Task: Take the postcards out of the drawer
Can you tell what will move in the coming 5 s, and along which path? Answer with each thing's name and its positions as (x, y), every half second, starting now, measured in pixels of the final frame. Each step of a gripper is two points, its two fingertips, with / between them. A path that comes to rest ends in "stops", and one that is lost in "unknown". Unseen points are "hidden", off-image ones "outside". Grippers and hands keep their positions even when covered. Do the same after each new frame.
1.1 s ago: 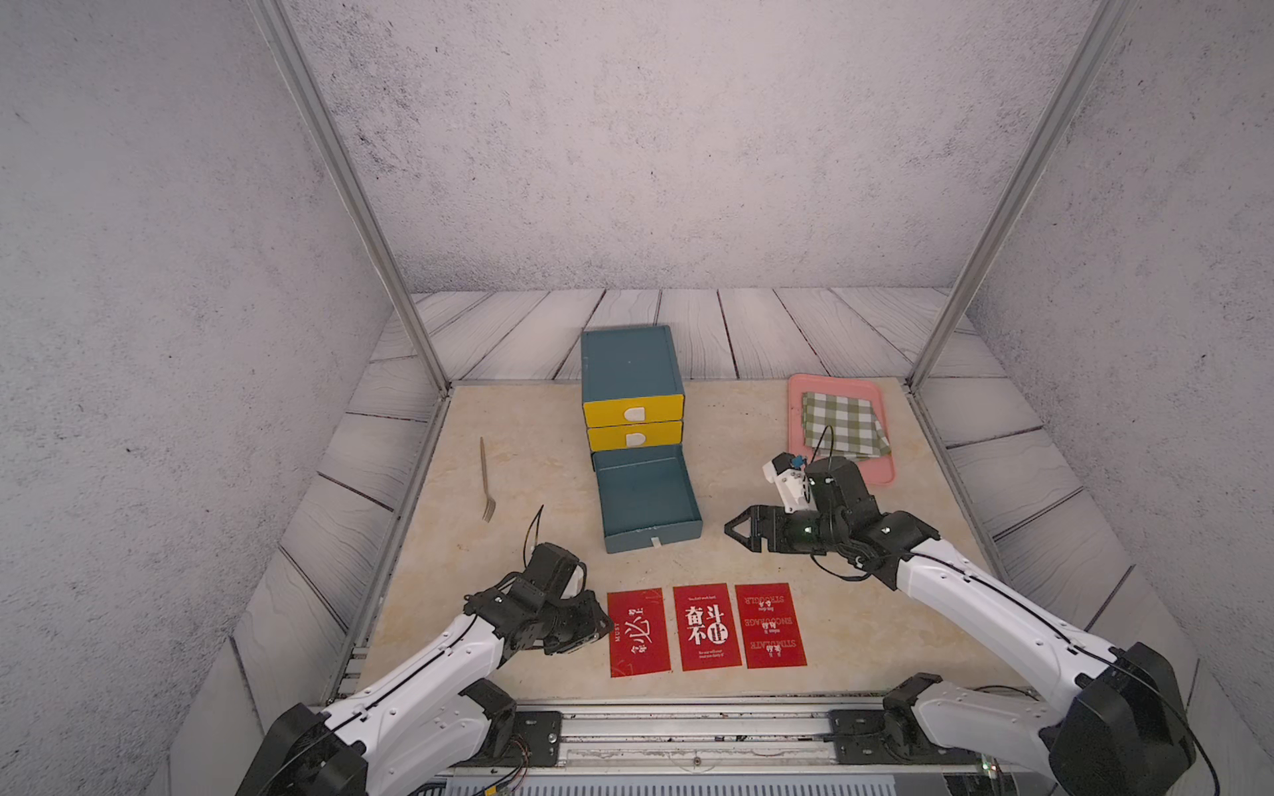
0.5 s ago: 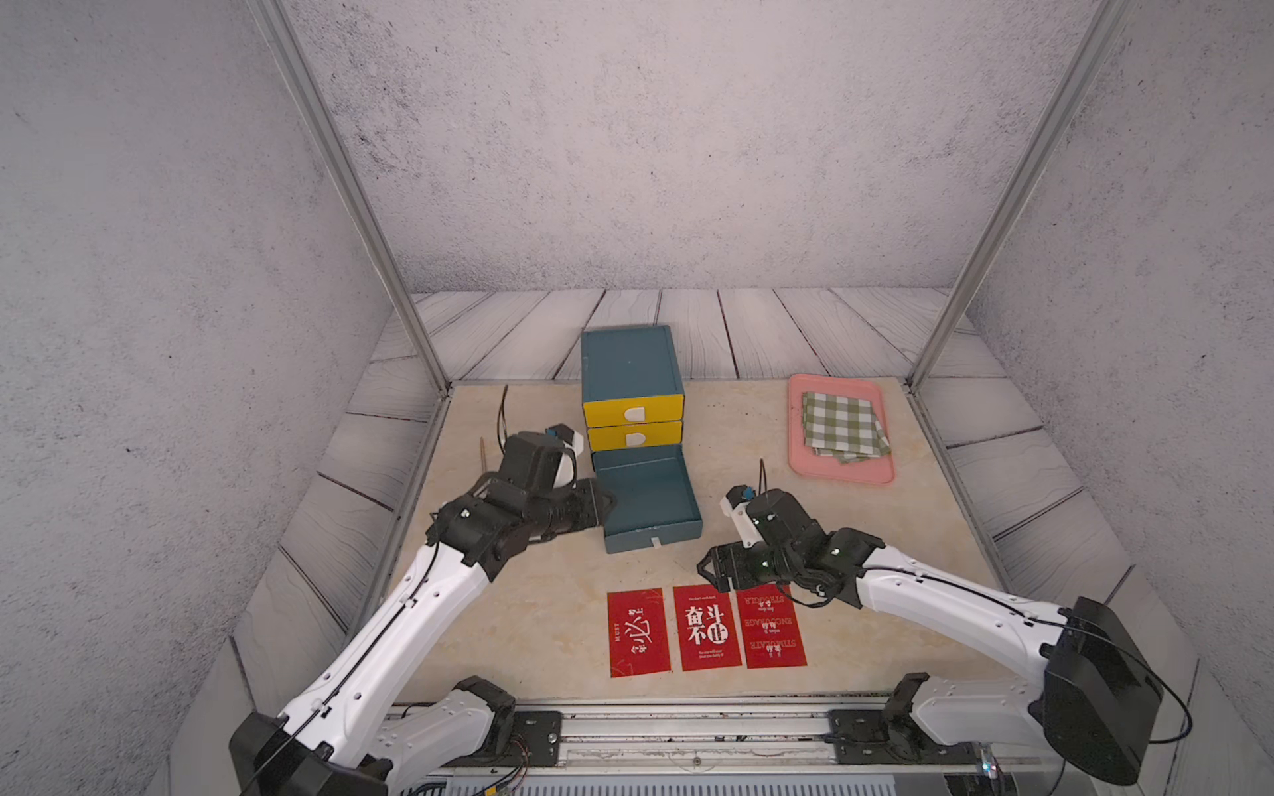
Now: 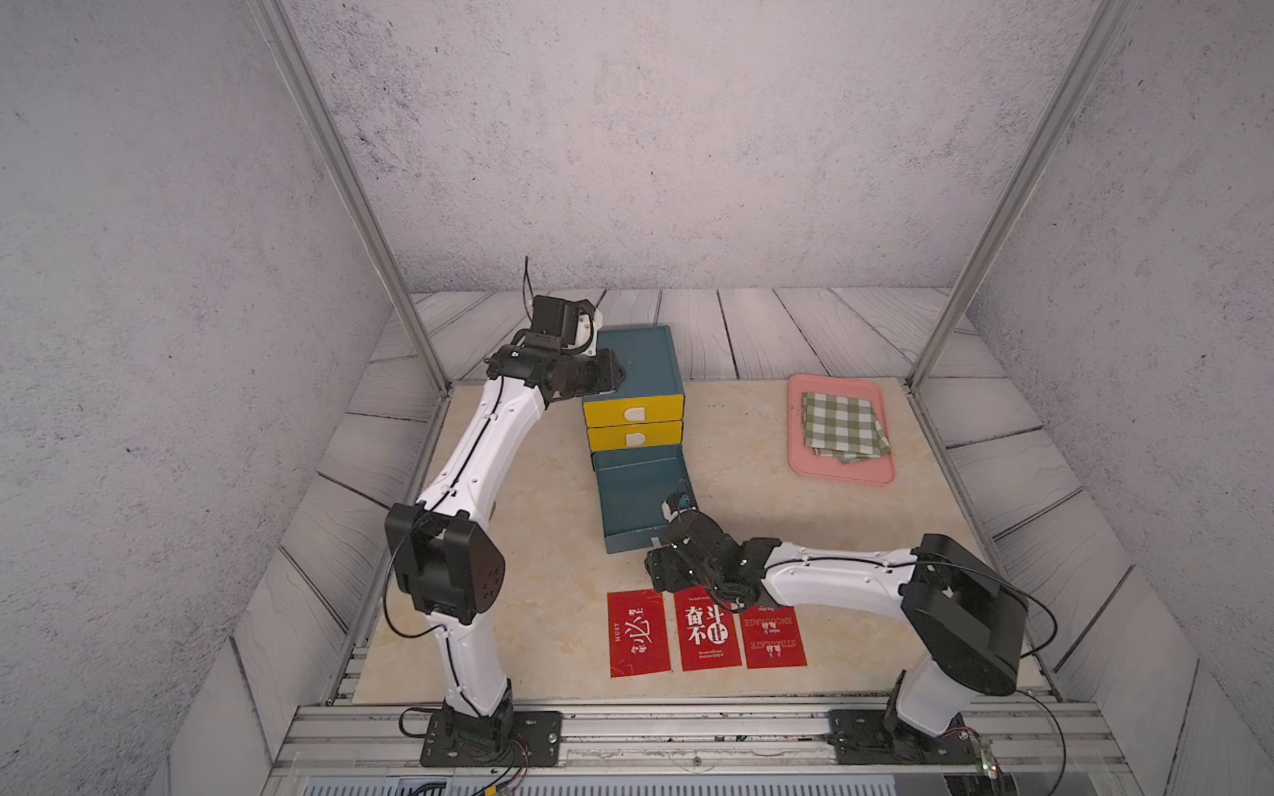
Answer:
teal drawer: (647, 499) (647, 499) (647, 497) (645, 486) (641, 464) (638, 452) (637, 444) (637, 439) stops
robot's right gripper: (648, 563)/(686, 551) (631, 556)/(669, 545) (623, 548)/(662, 538) (618, 530)/(657, 521) (616, 504)/(654, 499) (620, 484)/(650, 487) (627, 469)/(650, 475) (629, 472)/(650, 479) (630, 462)/(647, 469) (633, 461)/(650, 468) (636, 475)/(655, 482)

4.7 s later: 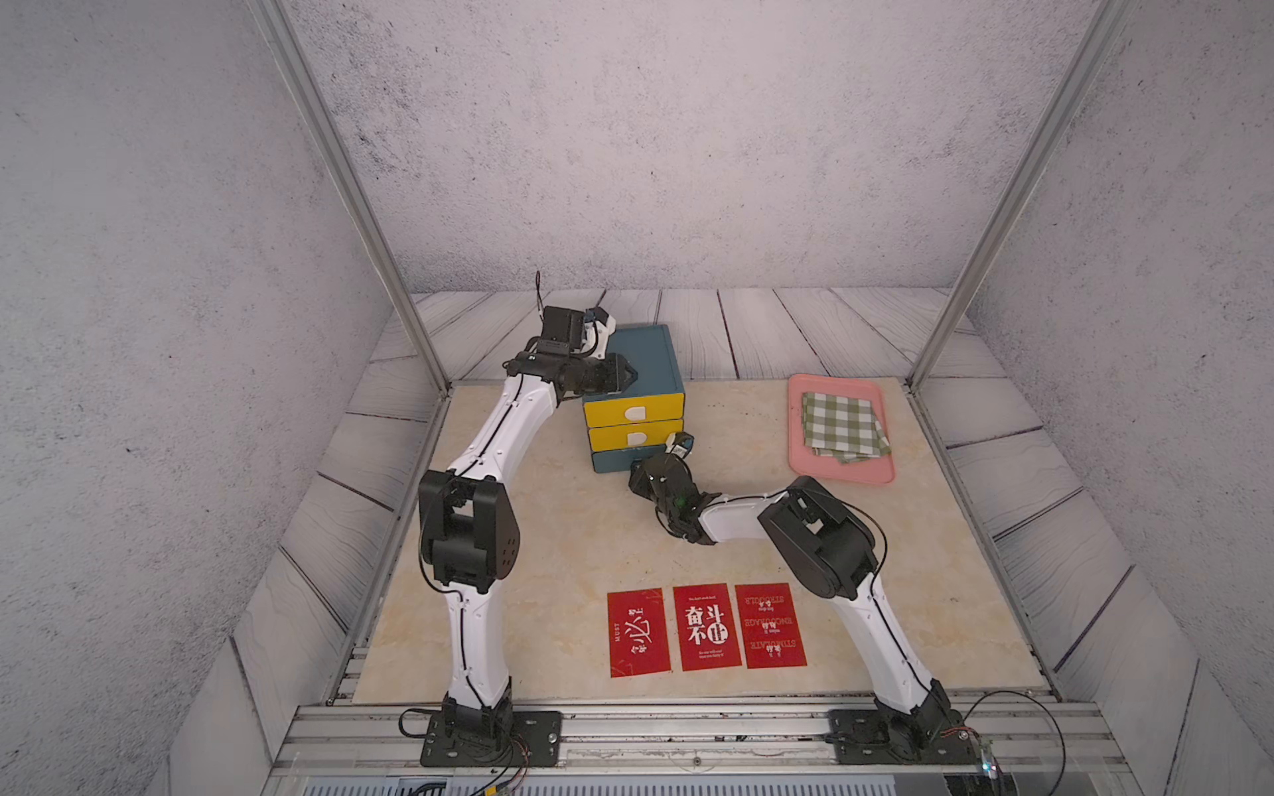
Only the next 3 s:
robot's left gripper: (623, 377)/(635, 376) (613, 375)/(634, 372) (502, 420)/(555, 421) (468, 504)/(518, 498) (477, 485)/(525, 484) (485, 479)/(533, 479) (492, 488)/(538, 488)
robot's right gripper: (634, 463)/(651, 471) (644, 484)/(665, 489) (772, 452)/(815, 453) (840, 519)/(895, 522) (841, 488)/(892, 494) stops

